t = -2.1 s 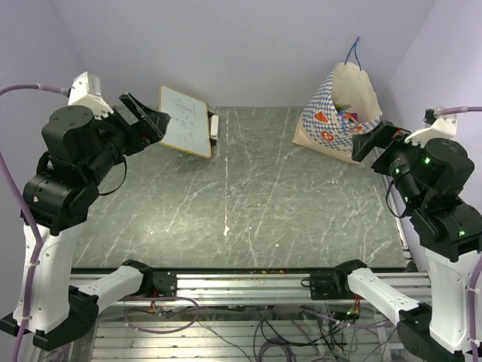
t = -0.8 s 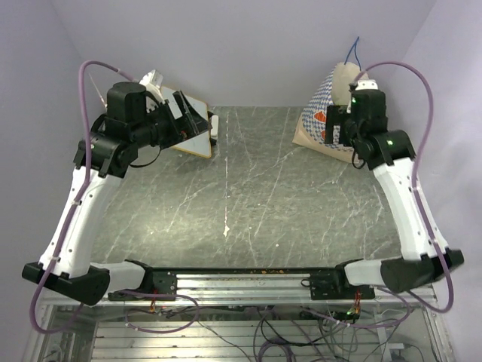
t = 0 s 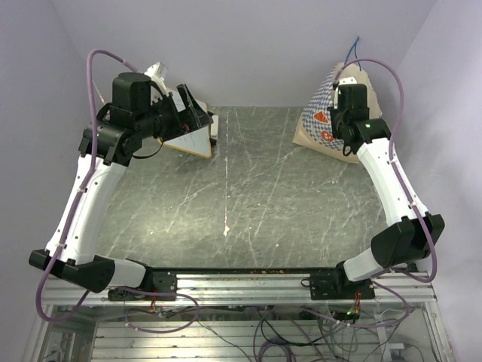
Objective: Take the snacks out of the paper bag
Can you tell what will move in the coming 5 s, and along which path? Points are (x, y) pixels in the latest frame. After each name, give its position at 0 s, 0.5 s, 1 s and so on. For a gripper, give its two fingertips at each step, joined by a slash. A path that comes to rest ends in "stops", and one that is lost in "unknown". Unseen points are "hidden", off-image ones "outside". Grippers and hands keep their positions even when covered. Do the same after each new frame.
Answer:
blue checkered paper bag: (337, 115) (333, 125) (321, 151) (297, 179) (297, 179) (297, 179) (297, 179) (297, 179) (297, 179) (266, 177) (201, 174)
brown Kettle chips bag: hidden hidden hidden (263, 186) (263, 186) (263, 186) (263, 186) (263, 186) (263, 186) (233, 184) (168, 179)
robot's left gripper: (188, 128)/(211, 120) (186, 138)/(206, 126) (181, 153)/(200, 139) (170, 163)/(189, 150) (193, 168)/(208, 155) (231, 180)/(246, 170) (239, 177)/(249, 171) (245, 173)/(248, 171) (248, 171)/(249, 170) (227, 156)/(227, 156) (175, 135)/(175, 135)
robot's right gripper: (342, 128)/(343, 128) (325, 136)/(326, 136) (264, 179)/(265, 179) (207, 178)/(223, 173) (274, 151)/(307, 148) (341, 120)/(368, 129) (334, 118)/(348, 123) (327, 112)/(332, 113) (323, 112)/(329, 114) (310, 110)/(311, 110) (228, 142)/(229, 142)

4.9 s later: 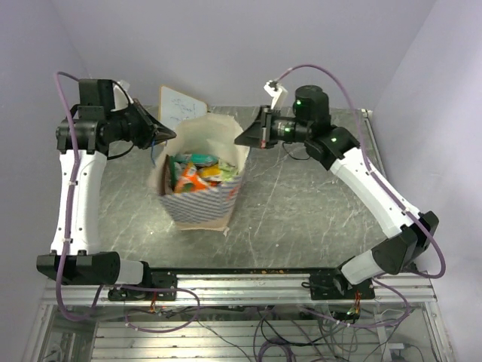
blue checkered paper bag: (200, 172) (204, 191) (151, 182) (157, 195) (168, 192) (171, 194) (171, 198) (172, 204) stops
brown Kettle chips bag: (167, 177) (175, 191) (123, 179) (130, 181) (139, 179) (140, 181) (146, 184) (155, 189) (161, 192) (164, 192) (165, 187)
red Doritos bag: hidden hidden hidden hidden (136, 178) (137, 179) (144, 179) (154, 178) (158, 178) (160, 178) hidden
green REAL crisps bag: (175, 170) (182, 185) (138, 172) (139, 181) (153, 179) (155, 180) (157, 186) (160, 194) (163, 200) hidden hidden
robot's left gripper: (176, 134)/(176, 134) (158, 138)/(158, 138) (120, 122)/(120, 122) (166, 132)/(166, 132) (172, 135)/(172, 135) (172, 134)/(172, 134) (170, 129)/(170, 129) (170, 127)/(170, 127) (170, 129)/(170, 129) (161, 130)/(161, 130) (156, 129)/(156, 129)
robot's right gripper: (235, 141)/(235, 140) (201, 157)/(202, 157) (167, 176)/(168, 176) (203, 217)/(203, 216) (217, 216)/(225, 208) (223, 184)/(239, 171) (160, 194)/(171, 191) (156, 186)/(167, 189) (159, 191)/(163, 192) (168, 189)/(170, 189) (162, 161)/(164, 161)

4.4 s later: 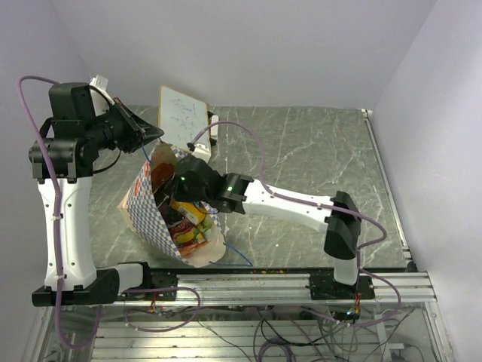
blue checkered paper bag: (171, 208) (169, 205) (168, 201) (169, 201) (169, 199) (169, 199) (169, 198) (165, 191) (164, 192) (164, 192) (169, 197)
brown Kettle chips bag: (163, 192) (165, 188) (166, 183) (179, 171) (285, 170) (315, 208) (306, 217) (301, 183) stops
red Doritos bag: (160, 178) hidden hidden (153, 187) (158, 184) (159, 184) (157, 184) stops
green REAL crisps bag: hidden hidden (177, 205) (172, 204) (167, 201) (167, 201) (166, 200) (161, 198) (159, 198) (159, 198) (161, 203)
robot's left gripper: (163, 131)/(163, 131) (157, 129)/(157, 129) (148, 128)/(148, 128) (149, 131)/(149, 131) (152, 132)/(152, 132) (158, 135)/(158, 135) (159, 134)/(159, 134) (159, 140)/(159, 140) (159, 153)/(159, 153) (162, 145)/(162, 145) (163, 143)/(163, 143)
robot's right gripper: (167, 190)/(168, 190) (164, 163)/(165, 163) (164, 150)/(165, 150) (192, 128)/(193, 128) (293, 133)/(294, 133) (334, 197)/(335, 197) (312, 179)/(313, 180) (294, 148)/(296, 148) (286, 142)/(300, 148) (236, 179)/(251, 172) (196, 205)/(193, 180)

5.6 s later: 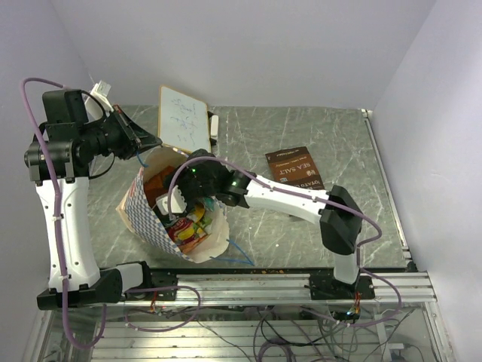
blue checkered paper bag: (173, 207) (173, 207) (172, 207) (172, 206) (171, 202) (170, 201) (169, 199) stops
red Doritos bag: (160, 186) (161, 187) (162, 190) (166, 197) (219, 198) (259, 153) (284, 144) (293, 147) (289, 136) (291, 156) (296, 169)
green REAL crisps bag: (169, 208) (170, 208) (170, 209) (171, 208) (166, 200) (165, 200) stops
robot's left gripper: (160, 140)/(160, 140) (161, 142)/(161, 142) (158, 141)/(158, 141) (156, 138)/(156, 138) (157, 136)/(157, 136) (156, 134)/(156, 134) (156, 131)/(156, 131) (159, 131)/(159, 131) (161, 130)/(161, 130) (161, 131)/(161, 131) (163, 133)/(163, 133)
robot's right gripper: (173, 196)/(164, 179) (166, 193)/(160, 183) (166, 186)/(166, 185) (179, 178)/(179, 177) (226, 154)/(226, 152) (288, 120)/(289, 119) (305, 125)/(306, 124) (305, 128)/(305, 127) (304, 120)/(304, 119) (304, 152)/(304, 151) (308, 174)/(308, 173)

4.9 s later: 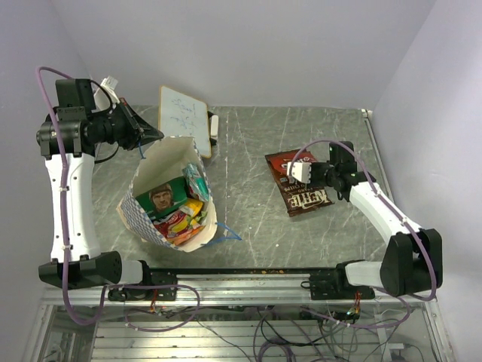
blue checkered paper bag: (167, 196) (167, 196) (169, 198) (172, 202) (171, 201) (170, 200) (172, 201) (176, 212) (174, 212) stops
red Doritos bag: (295, 167) (300, 179) (302, 183) stops
green REAL crisps bag: (162, 198) (162, 198) (162, 199) (163, 200) (162, 200) (161, 200) (160, 200) (178, 203) (191, 205) (231, 185) (256, 145)
robot's left gripper: (162, 134)/(162, 134) (165, 134)/(165, 134) (166, 139)/(166, 139) (169, 147)/(169, 147) (170, 146)/(170, 146) (170, 149)/(170, 149) (170, 152)/(170, 152) (168, 147)/(168, 147) (166, 139)/(166, 139) (163, 135)/(163, 135) (162, 134)/(162, 134)
robot's right gripper: (307, 172)/(307, 171) (308, 199)/(308, 195) (305, 215)/(310, 196) (242, 199)/(245, 174) (187, 221)/(176, 202) (180, 218)/(170, 206) (169, 206)/(168, 205) (176, 189)/(176, 188) (193, 172)/(193, 171) (245, 143)/(245, 141) (284, 111)/(285, 110)

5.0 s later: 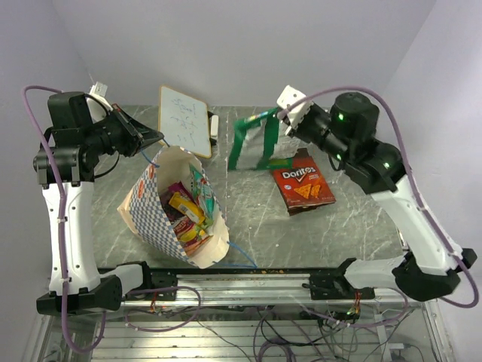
green REAL crisps bag: (258, 141) (302, 139) (301, 130) (290, 151) (290, 165) (293, 172) stops
robot's left gripper: (162, 134)/(162, 134) (162, 133)/(162, 133) (165, 132)/(165, 132) (167, 131)/(167, 131) (169, 135)/(169, 135) (169, 137)/(169, 137) (171, 147)/(171, 147) (171, 151)/(171, 151) (171, 151)/(171, 151) (169, 154)/(169, 154) (172, 151)/(172, 151)
robot's right gripper: (288, 110)/(289, 109) (308, 114)/(308, 113) (309, 112)/(309, 111) (304, 133)/(305, 132) (313, 162)/(313, 161) (315, 194)/(317, 191) (298, 186)/(305, 175) (290, 187)/(297, 174) (213, 217)/(213, 199) (207, 243)/(197, 226) (205, 254)/(192, 241)

